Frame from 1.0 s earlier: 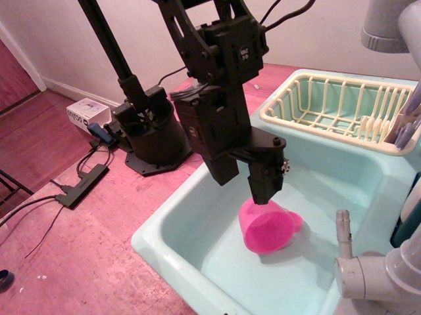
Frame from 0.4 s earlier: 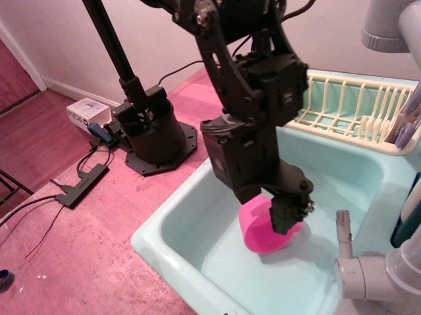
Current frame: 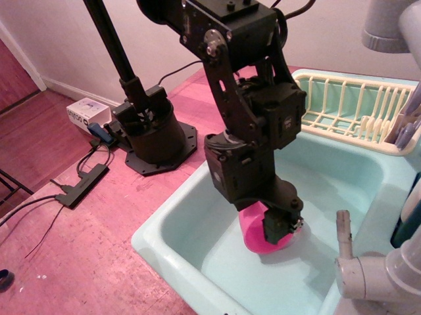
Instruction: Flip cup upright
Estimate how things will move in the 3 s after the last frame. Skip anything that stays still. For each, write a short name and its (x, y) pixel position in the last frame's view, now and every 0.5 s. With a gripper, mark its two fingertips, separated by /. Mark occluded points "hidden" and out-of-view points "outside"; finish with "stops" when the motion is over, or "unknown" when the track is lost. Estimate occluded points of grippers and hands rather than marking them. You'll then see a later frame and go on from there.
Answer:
pink cup: (268, 225) (265, 216) (251, 209) (257, 209) stops
black robot gripper: (247, 207)/(272, 242) (231, 192)/(249, 220) (226, 196)/(234, 206) (228, 188)/(242, 201) (230, 178)/(251, 191) (231, 167)/(260, 181) (232, 165)/(262, 179)

